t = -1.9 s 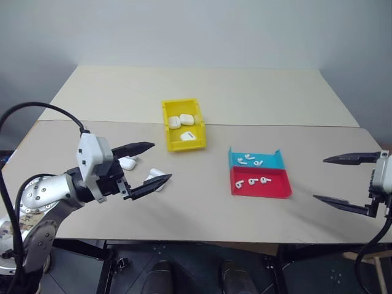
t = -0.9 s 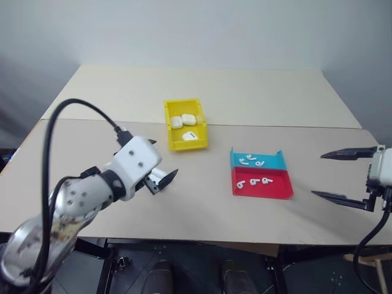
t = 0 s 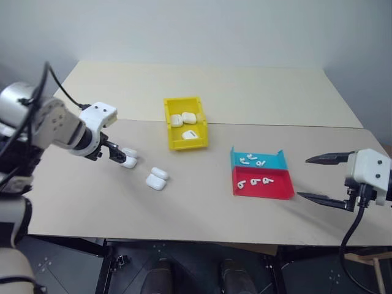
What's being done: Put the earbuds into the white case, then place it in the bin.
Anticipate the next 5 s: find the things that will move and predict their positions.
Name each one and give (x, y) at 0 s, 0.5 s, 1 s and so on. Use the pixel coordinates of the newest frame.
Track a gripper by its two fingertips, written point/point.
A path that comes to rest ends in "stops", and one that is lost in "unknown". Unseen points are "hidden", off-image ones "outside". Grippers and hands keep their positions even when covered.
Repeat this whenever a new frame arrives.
white earbud charging case: (128, 159) (128, 159) (128, 159) (128, 159) (127, 158) (138, 120) (179, 138) (194, 167) (198, 182) (198, 189) (199, 186)
left gripper: (107, 149)/(126, 160) (114, 152)/(132, 158) (116, 156)/(135, 162) (116, 158)/(136, 166) (118, 157)/(134, 165) (131, 121)/(149, 131) (173, 131)/(193, 151) (190, 156)/(208, 181) (195, 169)/(211, 196) (196, 176)/(211, 204) (197, 173)/(212, 201)
right gripper: (305, 161)/(296, 193) (307, 165)/(297, 195) (307, 167)/(297, 197) (308, 169)/(297, 199) (309, 169)/(298, 198) (311, 159)/(303, 190) (288, 165)/(288, 188) (270, 171)/(272, 190) (265, 174)/(266, 187) (265, 176)/(265, 185) (265, 172)/(265, 178)

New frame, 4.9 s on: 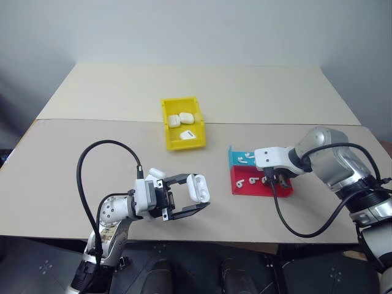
white earbud charging case: (198, 189) (202, 176) (208, 168) (217, 167) (218, 168) (218, 170) (219, 171) (220, 172) (216, 174) (199, 185) (190, 191)
white earbud: (266, 180) (264, 151) (257, 133) (242, 137) (229, 150) (223, 156) (222, 161) (224, 165) (221, 168) (203, 178) (193, 183)
left gripper: (196, 175)/(211, 203) (199, 164)/(216, 192) (206, 156)/(222, 186) (216, 154)/(229, 187) (216, 155)/(229, 188) (217, 157)/(229, 191) (218, 158)/(229, 192) (218, 159)/(230, 192) (215, 161)/(227, 194) (198, 171)/(208, 203) (190, 177)/(201, 207)
right gripper: (266, 178)/(266, 183) (263, 148)/(260, 156) (255, 129)/(251, 140) (237, 130)/(235, 145) (224, 144)/(223, 158) (218, 149)/(217, 163) (218, 149)/(218, 168) (222, 148)/(221, 173) (231, 146)/(230, 170) (250, 130)/(248, 150) (258, 136)/(257, 150)

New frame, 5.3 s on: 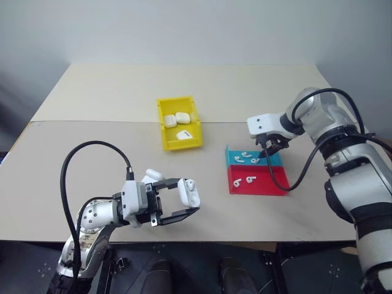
white earbud charging case: (189, 193) (189, 194) (188, 196) (185, 196) (189, 195) (190, 193) (190, 191) (197, 177) (221, 159) (233, 155) (235, 156)
white earbud: (190, 185) (190, 186) (190, 187) (187, 188) (191, 187) (192, 185) (192, 182) (199, 169) (224, 151) (236, 147) (238, 147)
white earbud: (255, 161) (255, 161) (255, 161) (255, 161) (255, 161) (254, 159) (254, 157) (261, 120) (269, 106) (260, 125) (246, 151)
left gripper: (187, 179)/(200, 208) (187, 180)/(200, 208) (187, 182)/(200, 210) (184, 183)/(198, 211) (187, 181)/(201, 210) (188, 179)/(201, 208) (188, 177)/(202, 206) (194, 164)/(209, 193) (218, 146)/(234, 177) (230, 142)/(245, 174) (232, 142)/(246, 174)
right gripper: (258, 148)/(258, 158) (255, 153)/(255, 161) (253, 155)/(254, 163) (252, 156)/(253, 163) (253, 157)/(254, 163) (253, 156)/(254, 162) (253, 154)/(254, 161) (261, 117)/(258, 125) (272, 100)/(267, 109) (265, 119)/(258, 126) (250, 145)/(243, 151)

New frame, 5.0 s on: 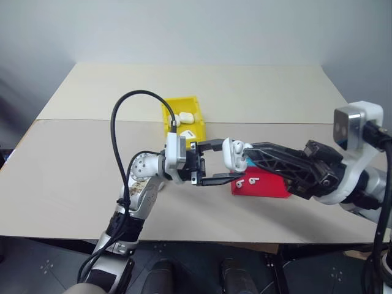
white earbud charging case: (235, 156) (234, 157) (234, 157) (233, 158) (233, 158) (233, 159) (235, 156) (236, 155) (229, 160) (220, 167) (222, 169)
white earbud: (238, 147) (239, 148) (238, 149) (237, 149) (236, 149) (237, 151) (238, 148) (240, 147) (233, 153) (226, 159) (228, 162)
white earbud: (246, 151) (240, 159) (239, 159) (238, 160) (236, 160) (237, 164) (237, 161) (238, 160) (229, 166) (219, 173) (222, 176)
left gripper: (232, 142)/(246, 174) (232, 143)/(246, 176) (231, 143)/(245, 176) (231, 144)/(244, 176) (230, 145)/(243, 176) (231, 145)/(243, 177) (232, 143)/(245, 174) (233, 142)/(247, 174) (228, 146)/(240, 180) (222, 151)/(231, 188) (224, 153)/(232, 191)
right gripper: (250, 145)/(243, 151) (244, 153)/(237, 160) (242, 154)/(235, 161) (241, 155)/(235, 162) (238, 155)/(232, 163) (238, 158)/(230, 171) (248, 156)/(241, 167) (259, 158)/(253, 165) (254, 160)/(251, 163) (239, 161)/(237, 165) (225, 167)/(223, 170)

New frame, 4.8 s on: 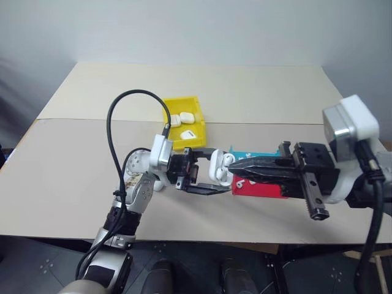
white earbud: (221, 174) (223, 178) (223, 180) (225, 182) (226, 183) (226, 183) (228, 183) (229, 182) (230, 181) (231, 179) (232, 176)
right gripper: (230, 165)/(227, 168) (219, 170)/(217, 173) (221, 174)/(219, 177) (224, 177)/(222, 180) (225, 175)/(223, 178) (226, 172)/(225, 175) (232, 171)/(231, 174) (237, 173)/(236, 176) (242, 185)/(241, 188) (235, 185)/(234, 188) (234, 183)/(233, 186)

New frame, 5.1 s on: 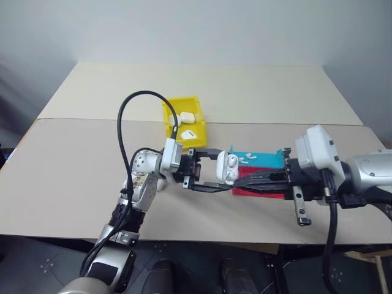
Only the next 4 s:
white earbud charging case: (227, 168) (227, 168) (232, 172) (231, 173) (213, 141) (195, 109) hidden (175, 118) (176, 117)
left gripper: (227, 152)/(233, 188) (227, 152)/(233, 188) (233, 159)/(237, 189) (232, 160)/(236, 189) (210, 133)/(220, 152) (188, 107)/(204, 115) (179, 93)/(204, 94) (157, 98)/(180, 106) (126, 149)/(140, 174)
right gripper: (234, 182)/(233, 185) (243, 178)/(241, 181) (222, 150)/(221, 154) (220, 164)/(219, 168) (235, 153)/(235, 157) (251, 142)/(250, 145) (257, 140)/(256, 144) (277, 153)/(276, 155) (313, 175)/(312, 177)

